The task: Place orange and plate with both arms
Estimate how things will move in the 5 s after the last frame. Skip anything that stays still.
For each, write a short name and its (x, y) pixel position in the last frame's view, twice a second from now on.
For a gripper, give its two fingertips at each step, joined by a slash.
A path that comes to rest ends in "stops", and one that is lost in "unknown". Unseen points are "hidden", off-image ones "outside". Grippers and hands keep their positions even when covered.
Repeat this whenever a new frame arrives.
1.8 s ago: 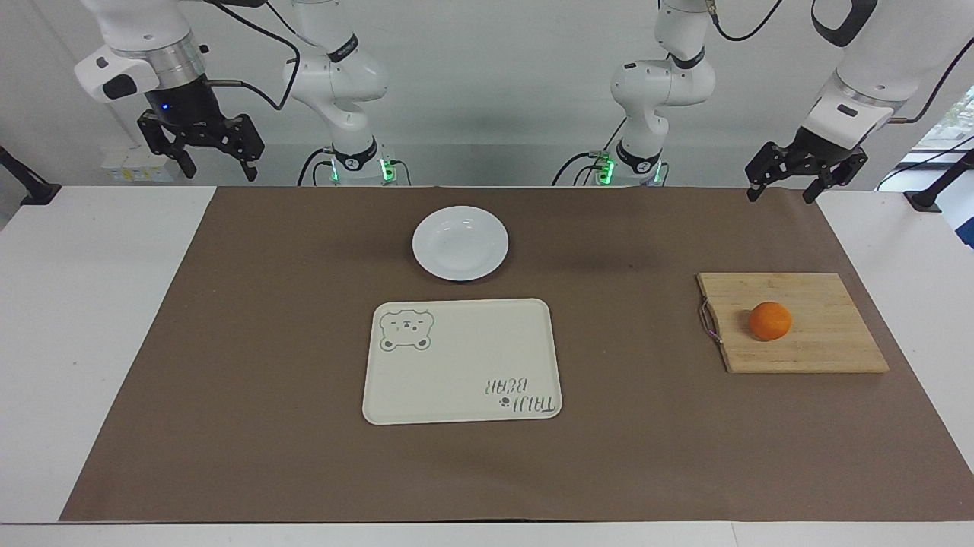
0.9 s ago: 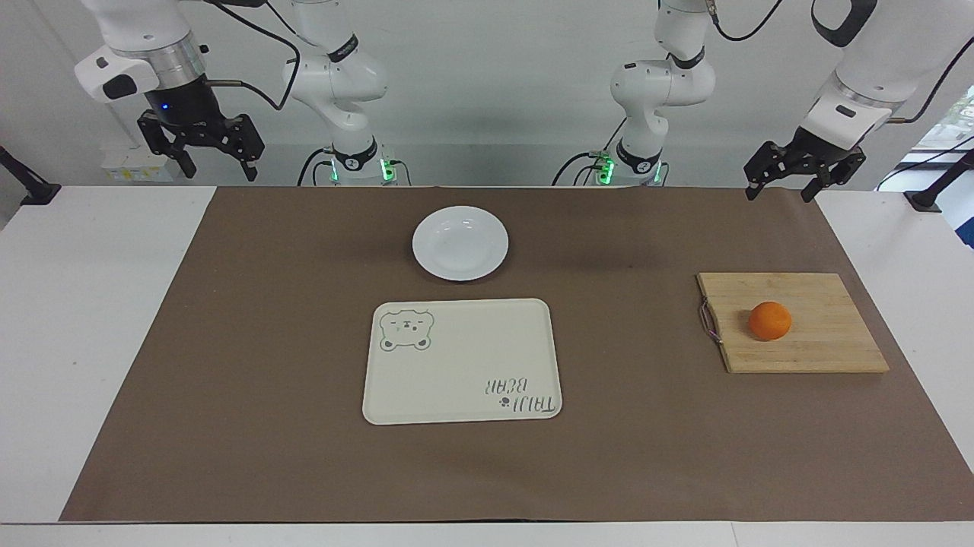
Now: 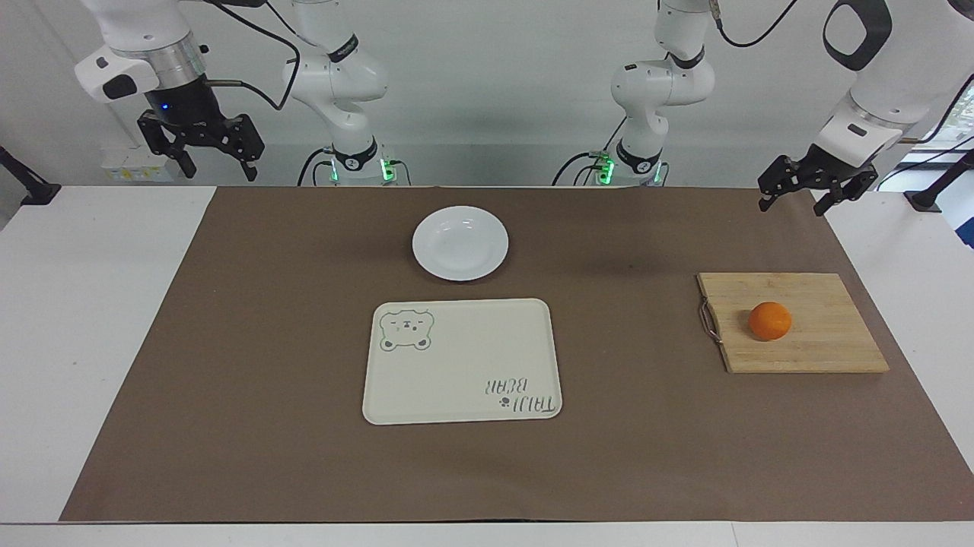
orange: (770, 321) (770, 321) (770, 321) (770, 321) (770, 321) (780, 314) (788, 296) (792, 253) (775, 214) (707, 206) (620, 201)
robot's left gripper: (766, 206)/(817, 210) (783, 238)/(834, 244) (775, 280)/(823, 285) (765, 310)/(812, 316) (752, 327)/(796, 331) (757, 327)/(792, 330) (768, 307)/(804, 308) (765, 265)/(803, 264) (762, 218)/(802, 215) (683, 216)/(722, 212) (594, 203)/(633, 205)

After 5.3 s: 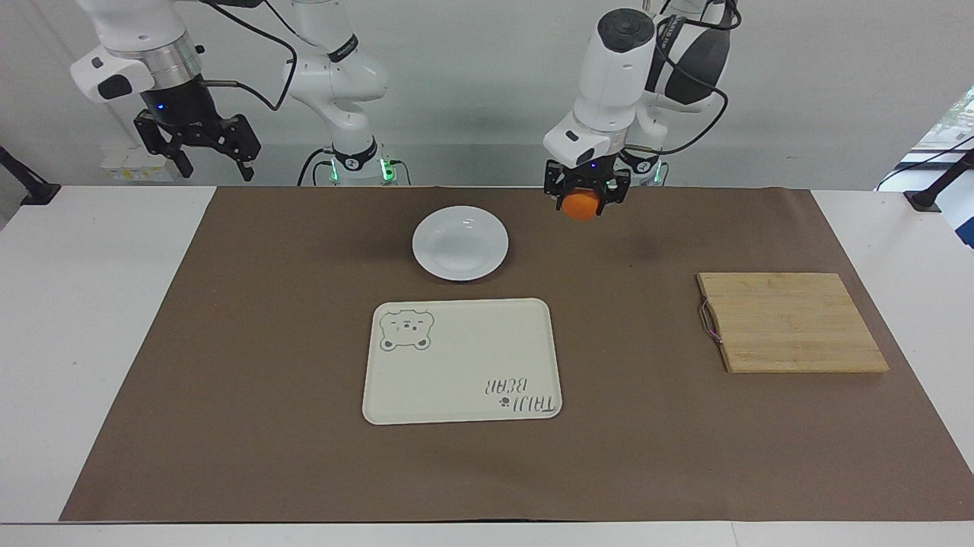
orange: (580, 202) (517, 236) (482, 243) (465, 240) stops
robot's left gripper: (560, 208)/(597, 213) (500, 236)/(531, 244) (456, 248)/(485, 255) (445, 243)/(479, 249) (472, 253)/(511, 255) (566, 305)/(607, 302) (650, 312)/(694, 311) (700, 278)/(748, 280) (735, 239)/(786, 240) (747, 207)/(800, 207) (747, 206)/(799, 207)
robot's right gripper: (190, 172)/(247, 176) (188, 172)/(245, 177) (191, 174)/(247, 179) (188, 182)/(243, 184) (231, 193)/(276, 188) (300, 225)/(331, 213) (341, 237)/(365, 224) (372, 236)/(391, 224) (386, 233)/(404, 221) (406, 240)/(424, 229) (412, 240)/(430, 229)

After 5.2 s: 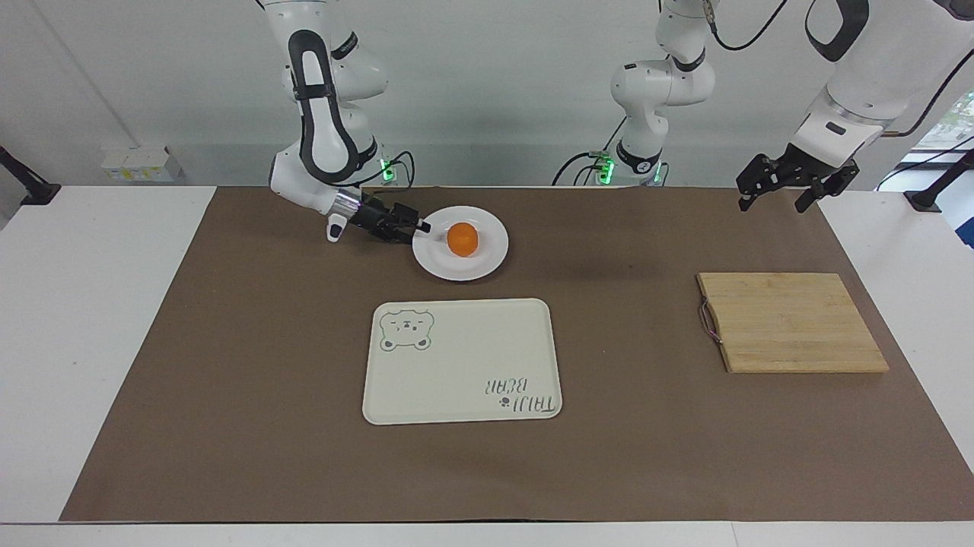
orange: (463, 240) (464, 239) (465, 243) (468, 253) (467, 280) (461, 317) (466, 343) stops
white plate: (460, 243) (461, 243) (463, 245) (464, 257) (462, 284) (456, 322) (460, 348) stops
robot's right gripper: (413, 241)/(429, 231) (422, 241)/(426, 238) (425, 240)/(426, 239) (424, 247)/(425, 246) (421, 274)/(422, 274) (411, 312)/(412, 311) (415, 334)/(415, 333) (418, 337)/(419, 336) (414, 338)/(424, 333) (387, 338)/(410, 326) (348, 333)/(381, 323)

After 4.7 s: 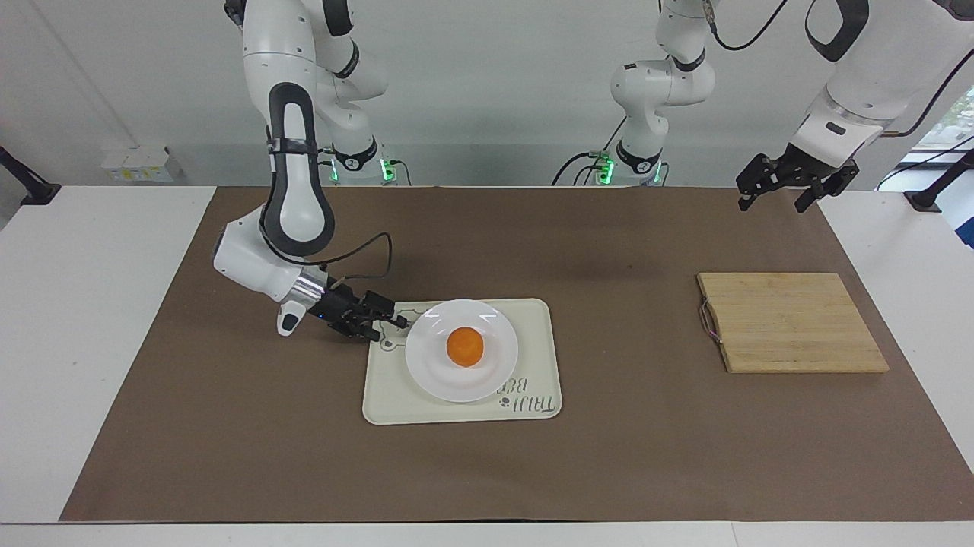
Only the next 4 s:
robot's right gripper: (378, 338)/(403, 326) (328, 325)/(366, 317) (281, 294)/(328, 290) (249, 246)/(298, 243) (228, 185)/(282, 184) (220, 175)/(273, 175) (211, 176)/(265, 177) (202, 177)/(259, 177) (202, 177)/(259, 177)

